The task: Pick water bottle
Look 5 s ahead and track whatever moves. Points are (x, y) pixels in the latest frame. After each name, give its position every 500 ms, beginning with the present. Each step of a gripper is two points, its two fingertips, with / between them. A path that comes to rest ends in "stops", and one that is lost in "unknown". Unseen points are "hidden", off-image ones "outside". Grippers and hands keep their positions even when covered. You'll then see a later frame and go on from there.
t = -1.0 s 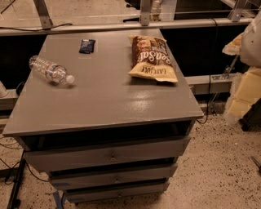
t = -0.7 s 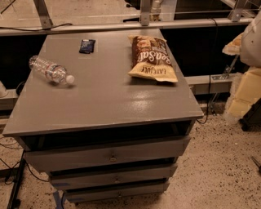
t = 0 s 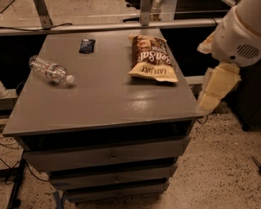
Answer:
clear plastic water bottle: (51, 71) (51, 71) (51, 71) (51, 71) (51, 71) (51, 71) (51, 71) (51, 71) (51, 71) (50, 66) (53, 66)
robot gripper: (201, 113)/(201, 94) (153, 97)/(154, 79) (135, 90)/(136, 73) (121, 87)/(123, 71) (91, 81)/(93, 67) (60, 75)/(63, 64) (42, 74)/(48, 64) (37, 78)/(44, 66) (33, 81)/(42, 69) (40, 83)/(47, 72) (47, 85)/(53, 75)

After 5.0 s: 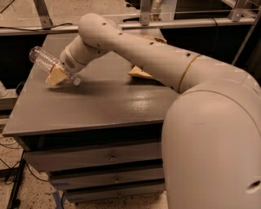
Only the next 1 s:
clear plastic water bottle: (53, 66) (58, 53) (59, 33)
robot gripper: (47, 85)/(53, 75) (56, 72)/(60, 62) (61, 53)/(65, 43)

